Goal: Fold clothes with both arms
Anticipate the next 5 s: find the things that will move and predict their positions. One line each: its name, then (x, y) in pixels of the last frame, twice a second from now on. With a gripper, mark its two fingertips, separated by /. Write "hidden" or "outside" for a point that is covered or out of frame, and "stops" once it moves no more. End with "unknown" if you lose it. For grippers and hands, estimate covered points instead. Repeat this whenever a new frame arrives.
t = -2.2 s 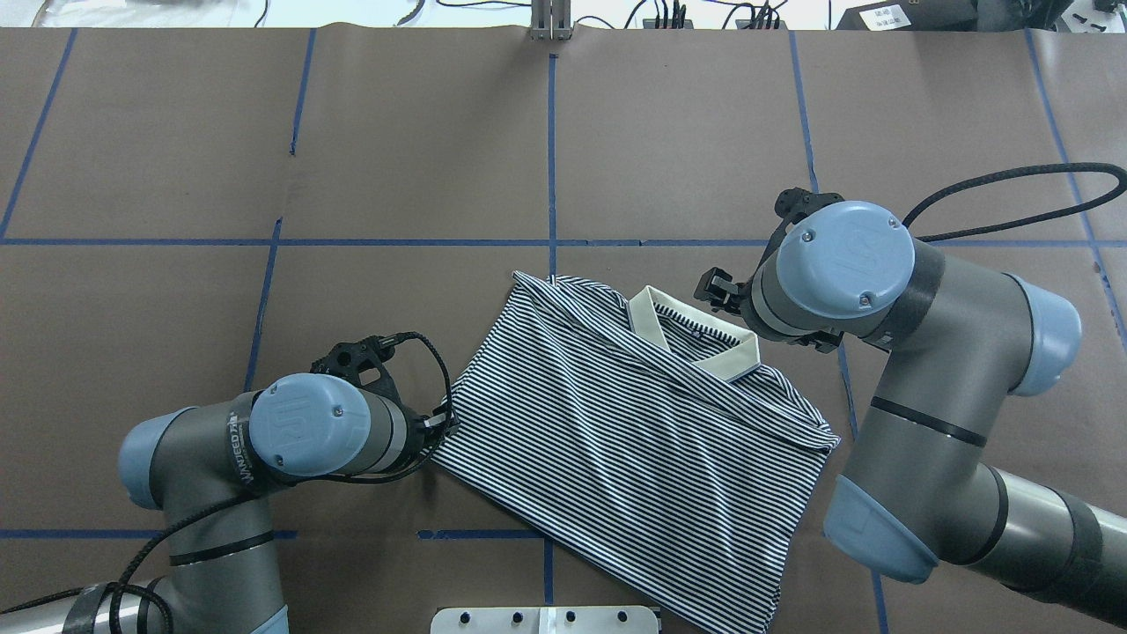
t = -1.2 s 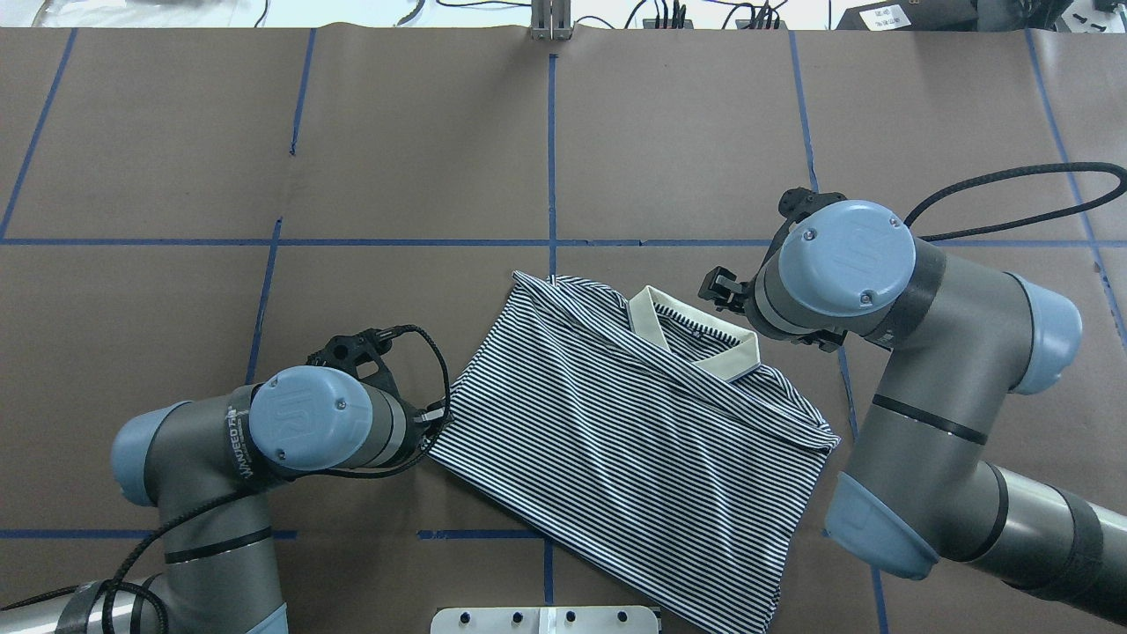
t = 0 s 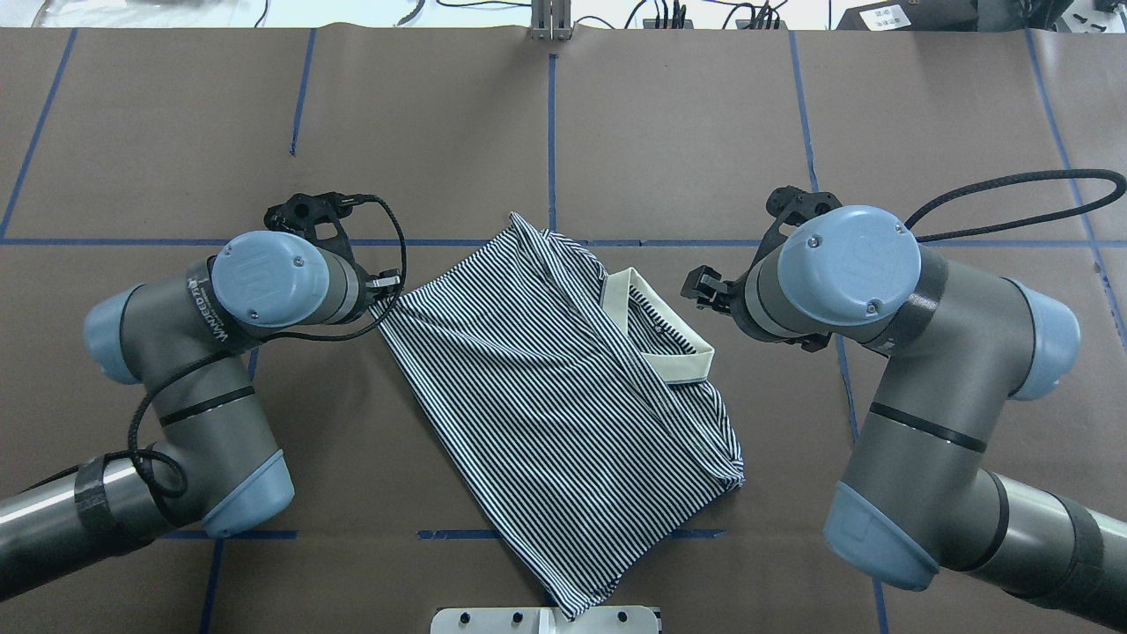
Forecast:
striped polo shirt: (562, 402) (522, 373) (496, 336) (476, 307) (469, 304) stops
robot's left gripper: (369, 290)/(370, 290) (358, 208)/(359, 208) (375, 148)/(376, 148) (353, 127)/(360, 126) (323, 133)/(347, 130) (319, 146)/(342, 143) stops
robot's right gripper: (696, 304)/(763, 334) (693, 308)/(760, 337) (684, 306)/(751, 335) (656, 304)/(721, 332) (601, 311)/(666, 337) (546, 359)/(612, 372) (523, 391)/(589, 394) (522, 415)/(587, 412) (529, 423)/(594, 417) (584, 410)/(647, 398) (596, 369)/(661, 356)

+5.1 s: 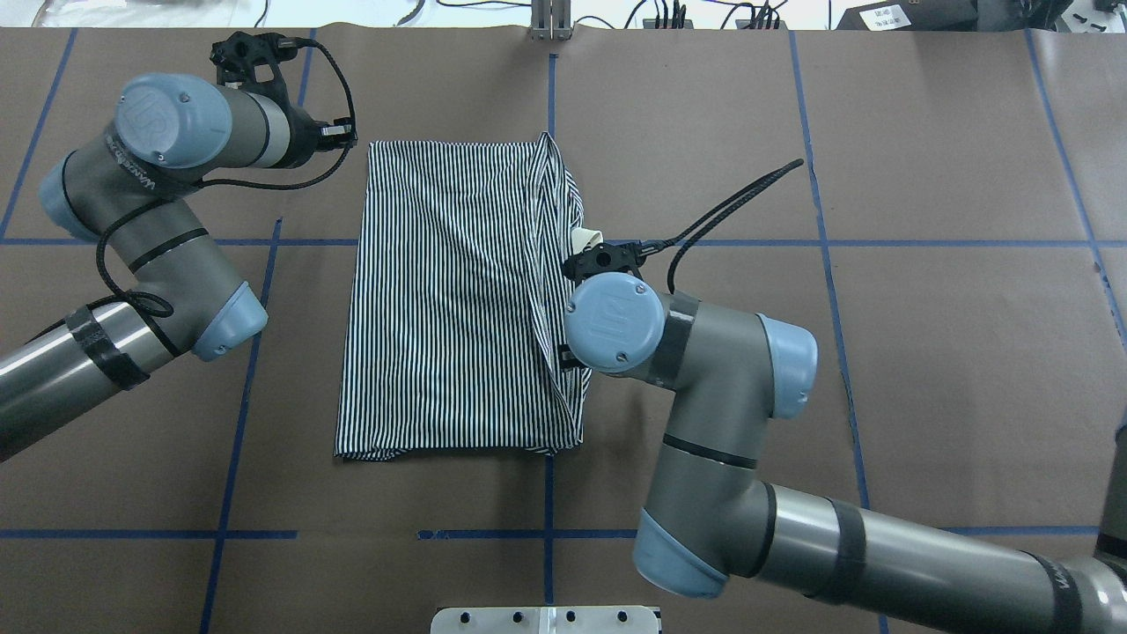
striped polo shirt: (465, 301) (465, 301) (465, 301) (468, 301) (492, 303) stops
robot's right gripper: (584, 360)/(649, 347) (516, 330)/(578, 318) (524, 339)/(584, 325) (568, 331)/(626, 312) (624, 287)/(682, 266) (589, 239)/(649, 221) (532, 214)/(590, 201) (549, 220)/(605, 206) (603, 182)/(660, 165) (585, 222)/(647, 222) (566, 320)/(617, 343)

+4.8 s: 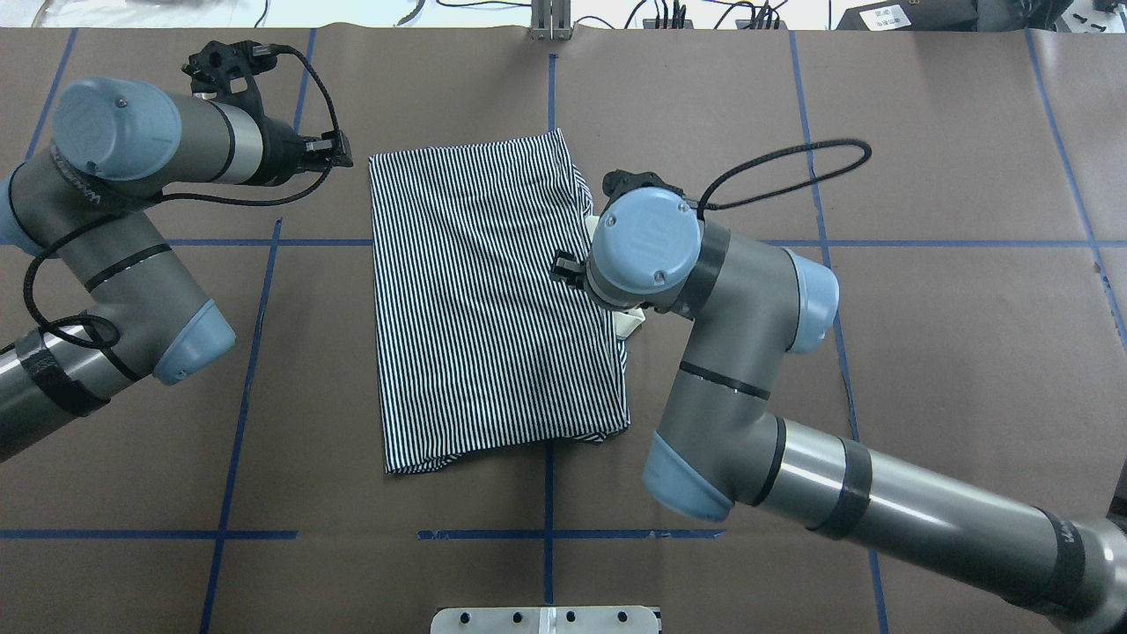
striped polo shirt: (495, 303) (495, 303) (495, 303) (495, 303) (495, 304) (496, 305) (503, 319) (512, 338) (518, 352) stops
robot's left gripper: (323, 164)/(349, 159) (322, 165)/(349, 160) (323, 165)/(349, 160) (324, 167)/(350, 161) (324, 167)/(350, 161) (324, 166)/(350, 160) (331, 178)/(357, 170) (372, 267)/(397, 252) (393, 398)/(416, 380) (391, 468)/(413, 451) (377, 522)/(404, 504)
robot's right gripper: (571, 283)/(630, 300) (570, 363)/(614, 389) (571, 392)/(614, 418) (579, 397)/(621, 422) (588, 404)/(613, 419) (592, 412)/(600, 417) (593, 411)/(596, 413) (611, 440)/(614, 442) (609, 474)/(612, 476) stops

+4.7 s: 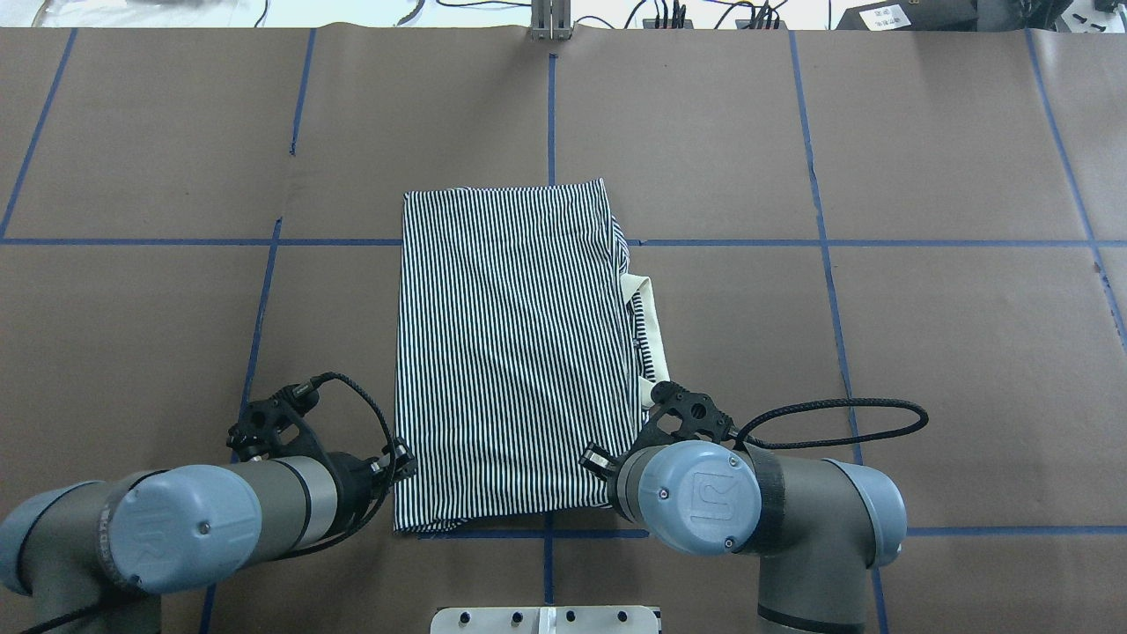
striped polo shirt: (519, 354) (519, 354) (519, 354) (519, 354) (519, 354) (520, 355) (523, 353) (529, 332) (533, 307) (527, 288) (526, 280)
robot's left gripper: (384, 494)/(409, 477) (376, 528)/(404, 510) (383, 533)/(410, 516) (387, 534)/(413, 518) (393, 533)/(414, 520) (411, 525)/(411, 525) (422, 524)/(423, 523) (432, 415)/(433, 414) (416, 297)/(418, 296) (421, 236)/(421, 235) (406, 206)/(420, 200)
robot's right gripper: (612, 477)/(616, 480) (613, 478)/(616, 480) (611, 477)/(615, 480) (611, 477)/(615, 480) (612, 478)/(616, 480) (612, 478)/(616, 480) (626, 488)/(629, 490) (625, 402)/(629, 405) (605, 270)/(608, 273) (577, 213)/(580, 216) (572, 178)/(584, 187)

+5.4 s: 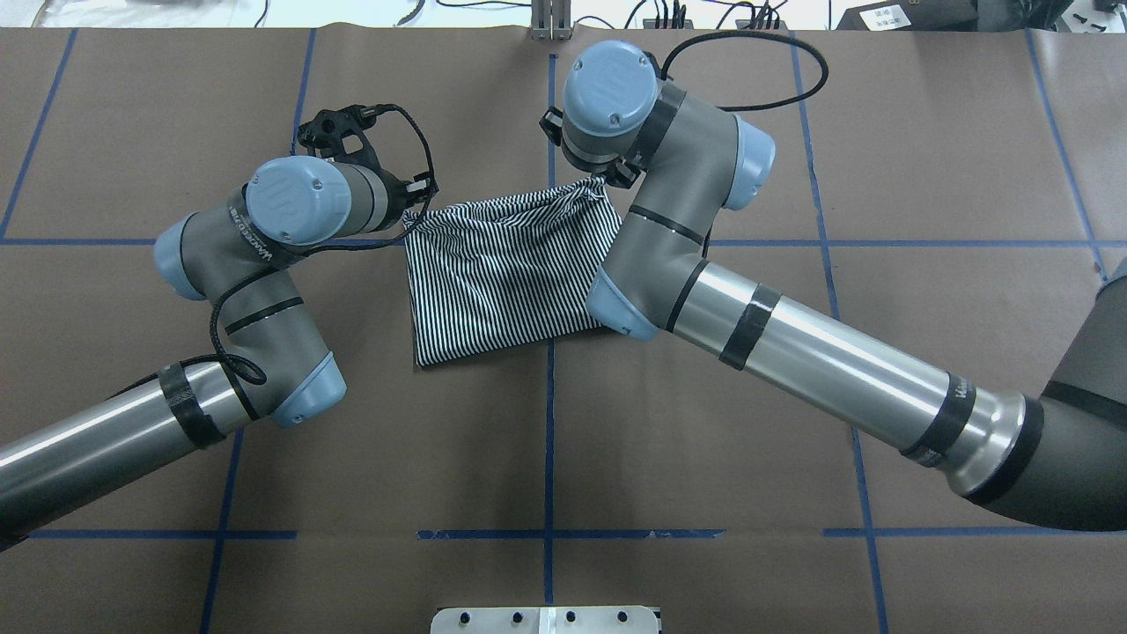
striped polo shirt: (525, 275) (525, 275) (525, 275) (525, 275) (525, 275) (525, 274) (526, 266) (527, 258) stops
robot's left gripper: (394, 199)/(415, 191) (457, 213)/(457, 213) (476, 228)/(477, 228) (430, 161)/(430, 161) (386, 116)/(387, 116) (366, 108)/(366, 108) (362, 111)/(362, 110) (358, 114)/(358, 114) (340, 116)/(340, 116) (230, 96)/(230, 96) (36, 72)/(36, 73)
robot's right gripper: (570, 129)/(607, 156) (571, 119)/(623, 157) (591, 139)/(643, 177) (595, 154)/(647, 192) (558, 206)/(597, 233) (541, 238)/(543, 239) (535, 231)/(535, 231) (534, 180)/(534, 180) (571, 95)/(571, 95) (747, 78)/(747, 78) (978, 71)/(978, 71)

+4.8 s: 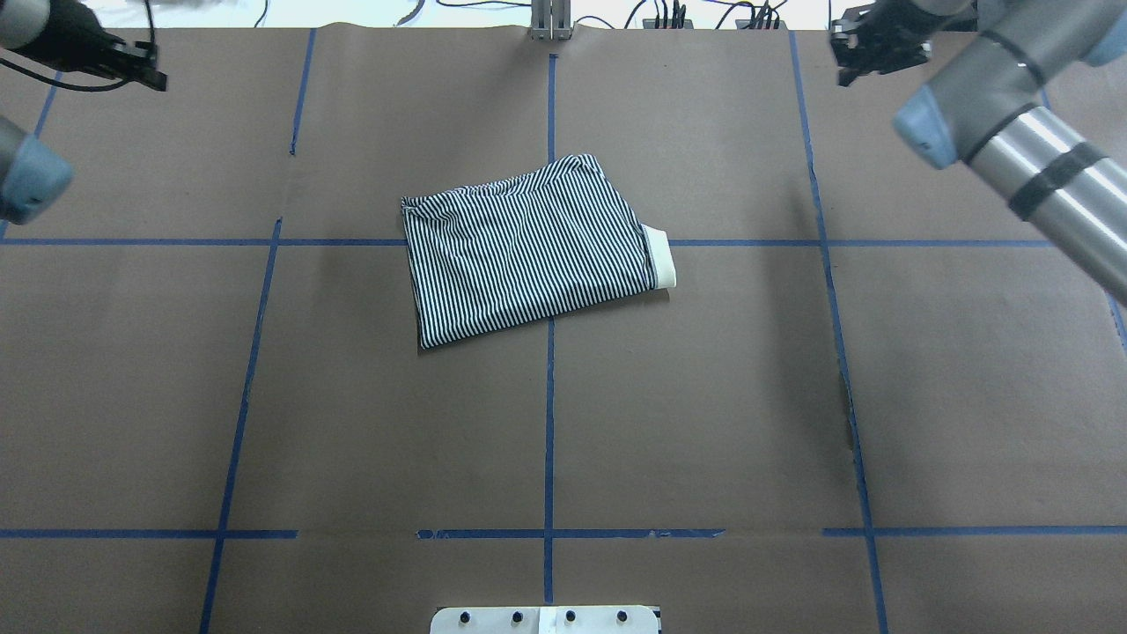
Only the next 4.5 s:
robot's left gripper: (115, 81)/(115, 81) outside outside outside outside outside outside outside outside outside
robot's right gripper: (887, 82)/(887, 82) (1118, 73)/(1118, 73) outside outside outside outside stops

